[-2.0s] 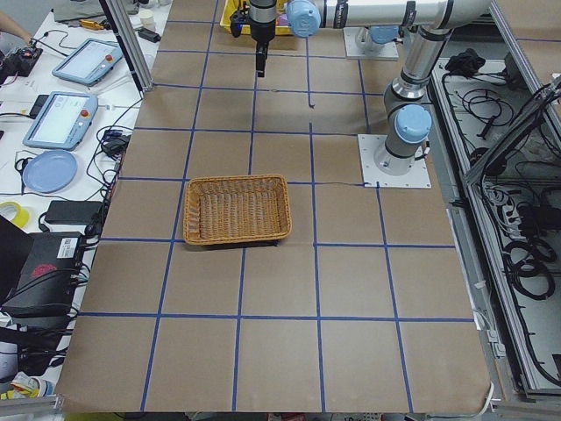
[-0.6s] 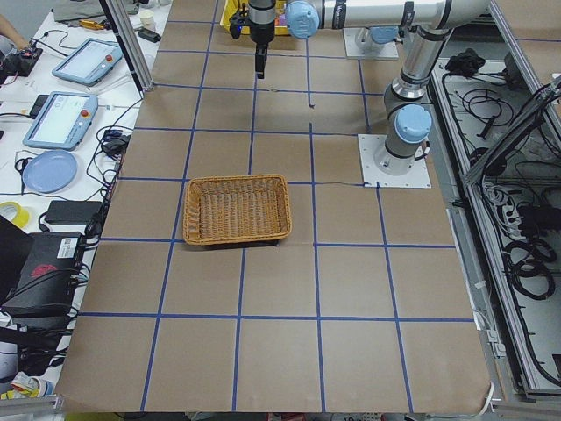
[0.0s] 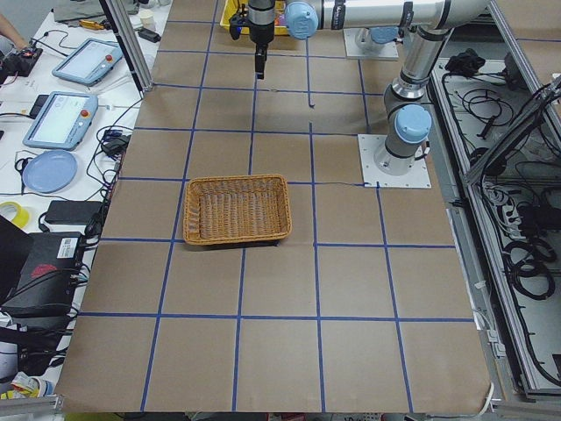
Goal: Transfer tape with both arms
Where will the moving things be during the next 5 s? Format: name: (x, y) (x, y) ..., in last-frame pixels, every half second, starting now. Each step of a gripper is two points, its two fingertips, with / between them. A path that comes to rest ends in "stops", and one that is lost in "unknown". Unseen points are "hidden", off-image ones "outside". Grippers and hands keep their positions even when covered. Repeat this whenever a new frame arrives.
yellow tape roll: hidden hidden hidden hidden hidden hidden hidden hidden hidden (262, 64) (270, 86)
robot's right gripper: outside outside outside outside (249, 7)/outside (256, 15)/(263, 5) (260, 15)/(262, 12) (255, 2)/outside (248, 24)/(251, 22) (253, 71)/(257, 69) (266, 94)/(269, 92)

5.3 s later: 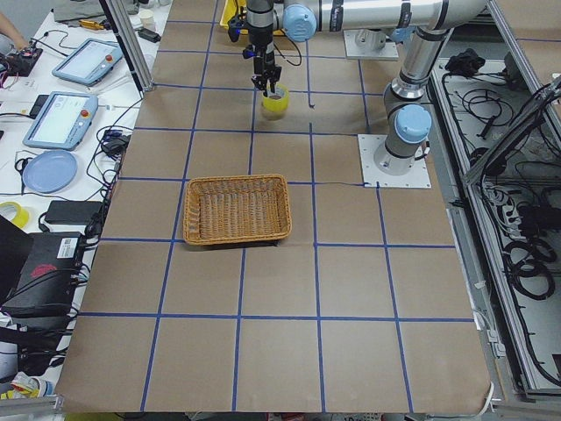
yellow tape roll: (275, 98) (275, 98) (275, 98) (275, 98) (275, 98) (275, 98) (273, 98) (265, 98) (258, 117) (257, 149) (261, 188)
robot's left gripper: (260, 81)/(263, 63) (261, 81)/(263, 63) (269, 80)/(270, 61) (272, 89)/(272, 71) (271, 103)/(273, 86) (274, 111)/(275, 96) (274, 108)/(274, 103) (263, 106)/(263, 102) (251, 115)/(252, 111) (252, 169)/(254, 164) (254, 208)/(256, 203)
robot's right gripper: (267, 96)/(273, 92) (249, 61)/(263, 53) (246, 25)/(255, 15) (248, 10)/outside (249, 3)/outside (249, 0)/outside outside outside stops

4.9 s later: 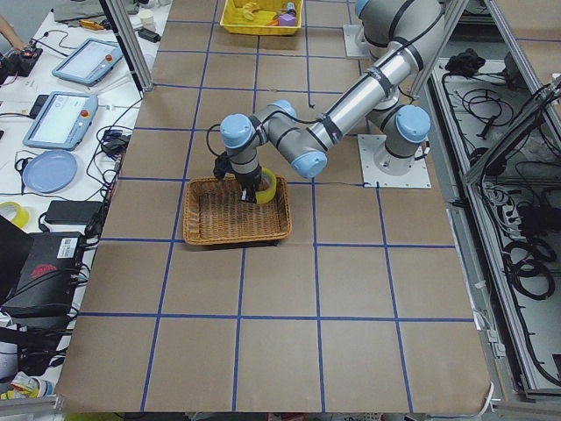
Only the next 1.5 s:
yellow tape roll: (261, 186) (259, 191) (256, 197) (254, 202)
robot's left gripper: (254, 201)/(256, 196) (250, 217)/(252, 211) (229, 206)/(239, 186) (233, 150)/(237, 131)

